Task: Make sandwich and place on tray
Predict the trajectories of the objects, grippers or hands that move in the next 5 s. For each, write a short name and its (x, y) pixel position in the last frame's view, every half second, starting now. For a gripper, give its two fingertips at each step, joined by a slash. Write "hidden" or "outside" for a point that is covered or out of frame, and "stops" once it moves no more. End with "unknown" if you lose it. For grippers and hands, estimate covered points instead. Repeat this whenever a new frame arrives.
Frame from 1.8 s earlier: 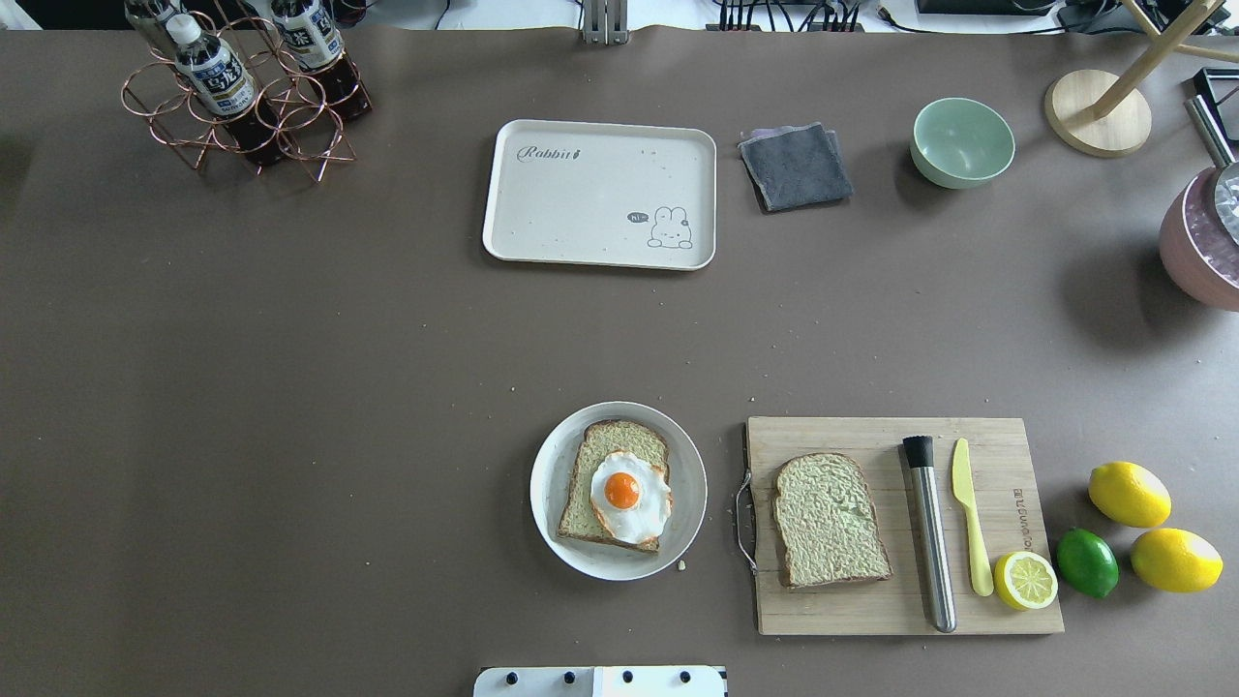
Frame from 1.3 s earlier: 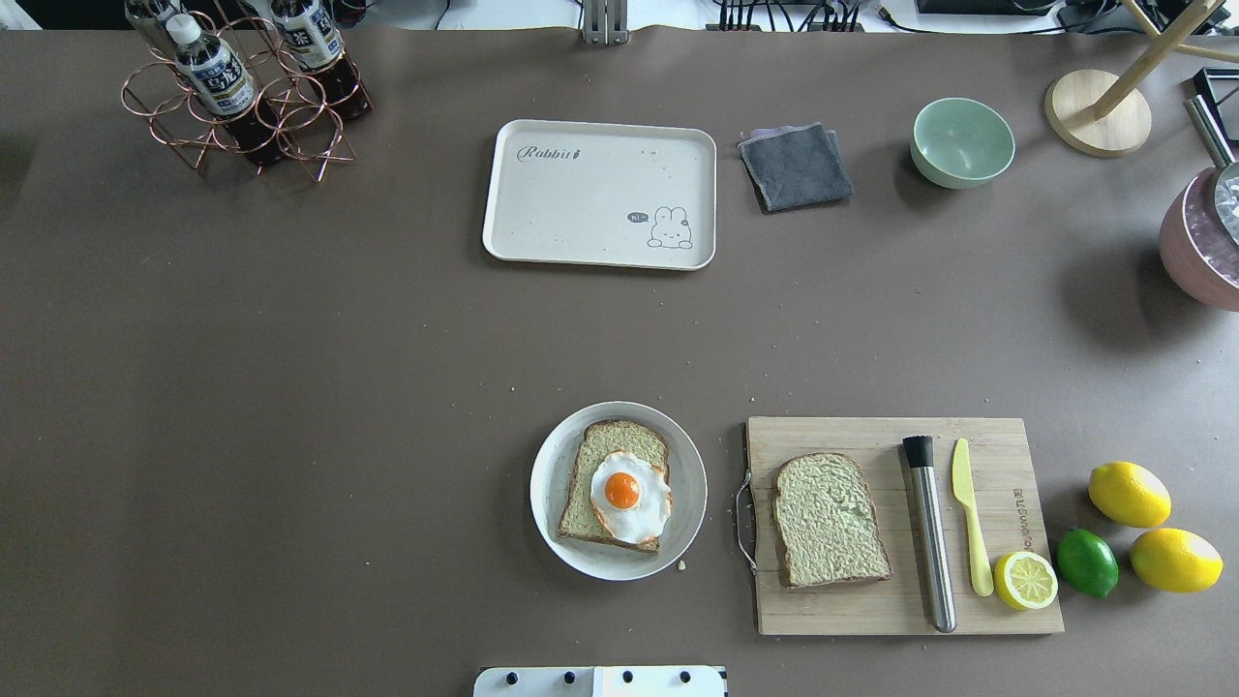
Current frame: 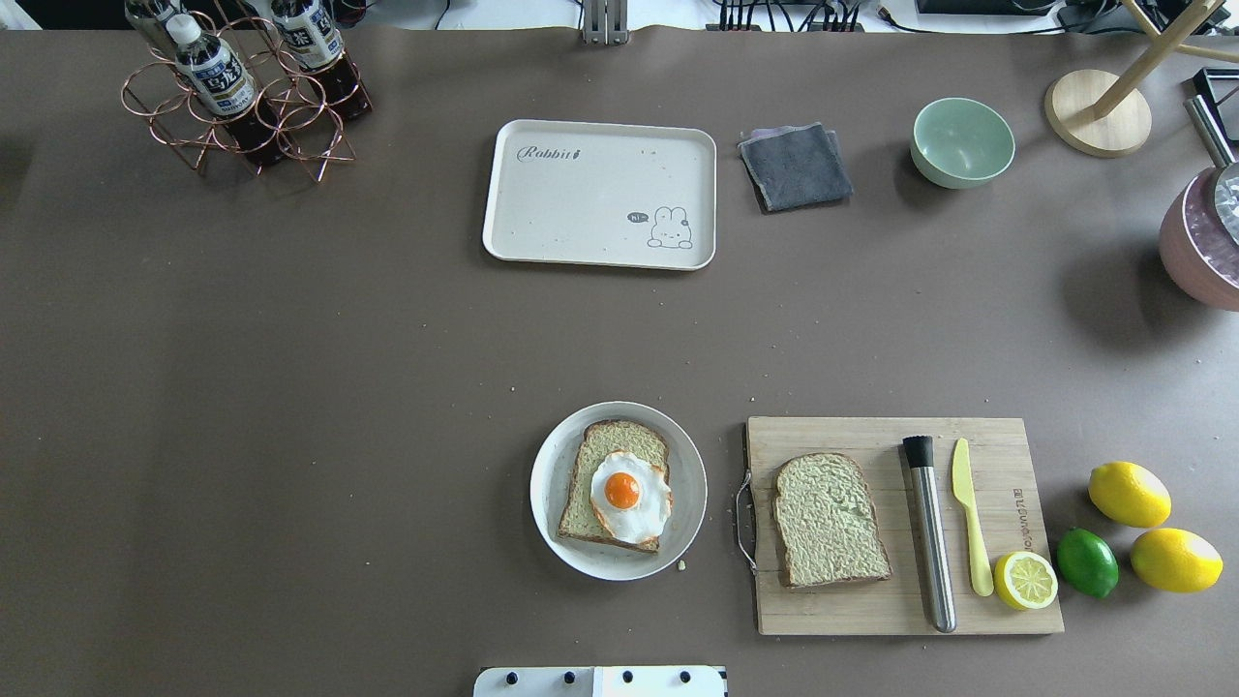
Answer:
robot's left gripper: outside outside outside outside (45, 195)/(112, 203) (216, 252)/(283, 245) (310, 270)/(377, 261) (325, 270)/(392, 261) stops
robot's right gripper: outside outside outside outside (1099, 263)/(1160, 267) (968, 362)/(1033, 370) (891, 478)/(957, 483) (876, 534)/(919, 533) (870, 562)/(912, 558) (864, 567)/(907, 562) (865, 562)/(897, 562)

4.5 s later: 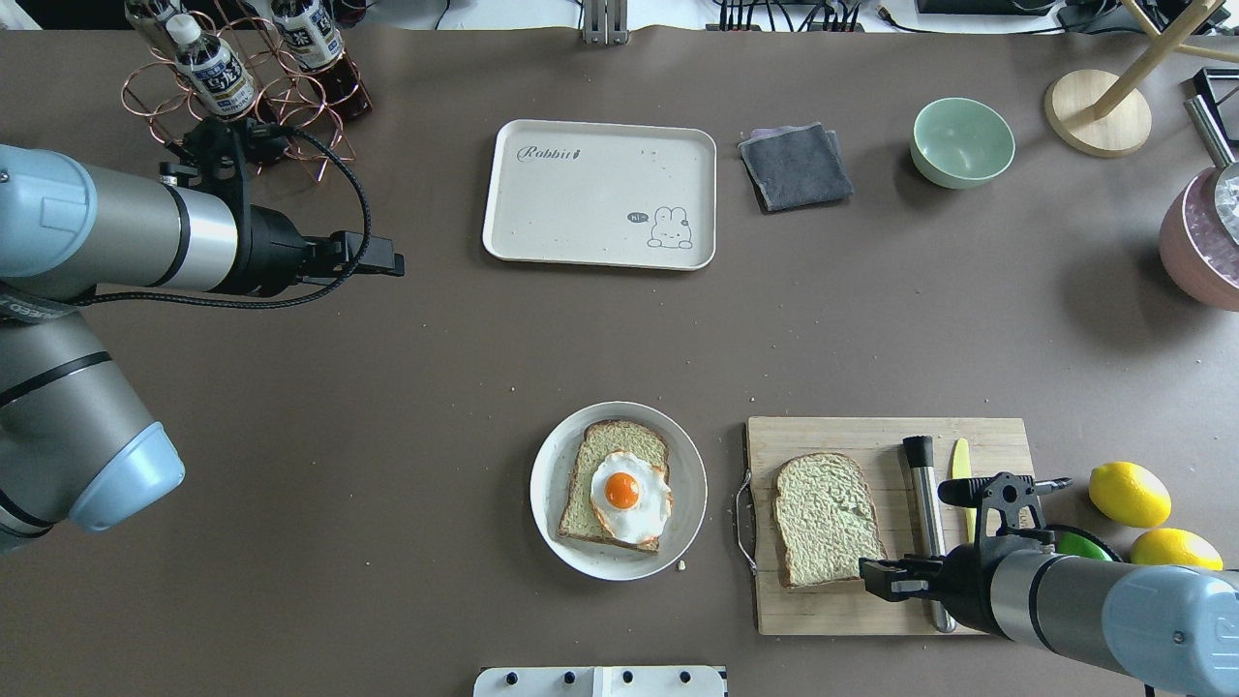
plain bread slice: (831, 521) (831, 521) (831, 523) (820, 505) (791, 487) (732, 479) (672, 481) (617, 481) (616, 475) stops
robot's right gripper: (864, 567)/(907, 562) (865, 562)/(897, 562) (872, 565)/(879, 566) (863, 539)/(870, 539) (813, 519)/(819, 520) (704, 514)/(709, 514) (657, 524)/(662, 524) (655, 528)/(661, 529) (650, 521)/(656, 522) (657, 518)/(663, 520) (642, 503)/(692, 514)

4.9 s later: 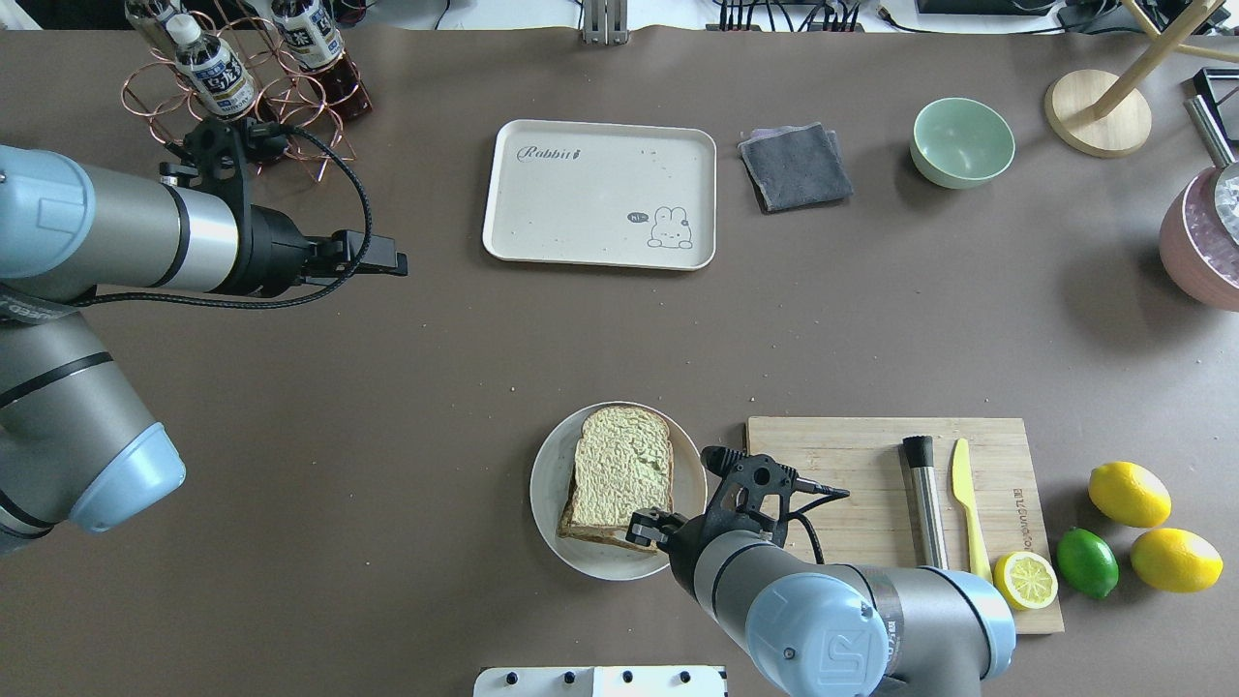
plain bread slice: (623, 469) (622, 470) (621, 470) (621, 470) (621, 470) (621, 470) (621, 470) (621, 470) (621, 470) (625, 461) (629, 417)
round white plate: (618, 492) (618, 492) (618, 492) (618, 492) (618, 492) (618, 492) (618, 492) (618, 492) (618, 492) (623, 485) (629, 442)
bread slice with brown crust: (616, 486) (616, 486) (616, 486) (616, 486) (616, 486) (616, 486) (616, 486) (616, 486) (616, 486) (622, 479) (629, 438)
fried egg: (631, 498) (631, 498) (631, 498) (631, 498) (631, 498) (631, 498) (631, 498) (631, 498) (631, 498) (638, 490) (645, 446)
robot's left gripper: (336, 275)/(403, 266) (351, 299)/(418, 291) (394, 363)/(461, 356) (445, 436)/(510, 431) (490, 463)/(542, 459) (504, 473)/(552, 469) (522, 477)/(558, 475) (529, 478)/(557, 476) (530, 478)/(555, 476) (543, 476)/(545, 476) (547, 440)/(549, 440)
robot's right gripper: (645, 507)/(688, 517) (685, 426)/(762, 440) (807, 308)/(888, 313) (947, 214)/(1031, 215) (1069, 191)/(1152, 185) (1086, 197)/(1169, 190) (1087, 198)/(1170, 191) (1087, 198)/(1170, 191) (1088, 198)/(1171, 191) (1090, 199)/(1173, 192) (1107, 208)/(1191, 200)

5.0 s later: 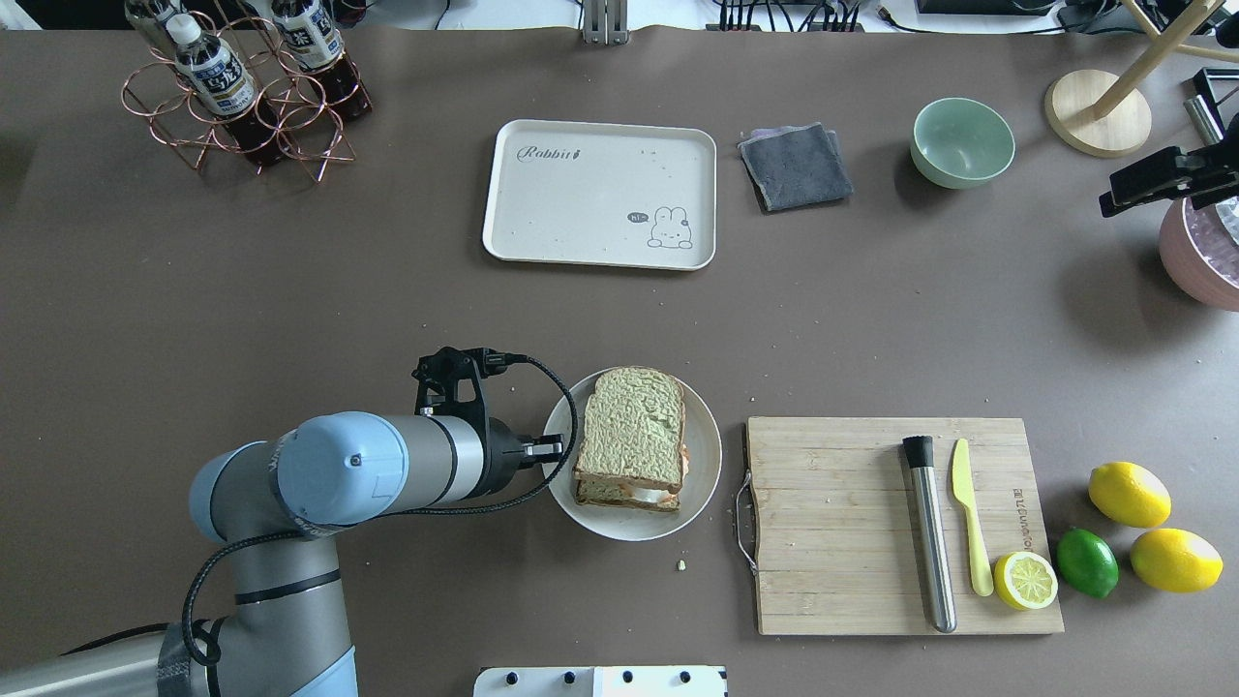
plain bread slice: (631, 428) (612, 318) (610, 221) (623, 158) (619, 154) (603, 165) stops
round white plate: (631, 453) (610, 343) (608, 246) (620, 181) (619, 176) (613, 188) stops
bread slice with brown crust: (631, 449) (610, 341) (608, 245) (620, 181) (621, 177) (619, 189) stops
fried egg: (647, 457) (626, 347) (623, 250) (634, 185) (634, 181) (632, 190) stops
robot's left gripper: (547, 447)/(549, 447) (520, 341)/(522, 341) (526, 235)/(528, 235) (543, 176)/(544, 175) (546, 168)/(548, 167) (540, 173)/(559, 170) (516, 169)/(573, 163) (471, 219)/(541, 213) (377, 249)/(450, 247) (164, 253)/(235, 262) outside
robot's right gripper: (1106, 207)/(1190, 199) (1121, 221)/(1204, 211) (1146, 234)/(1225, 220) (1151, 233)/(1231, 220) (1153, 234)/(1231, 221) (1155, 234)/(1233, 222) (1159, 240)/(1237, 229) (1182, 266)/outside outside outside outside

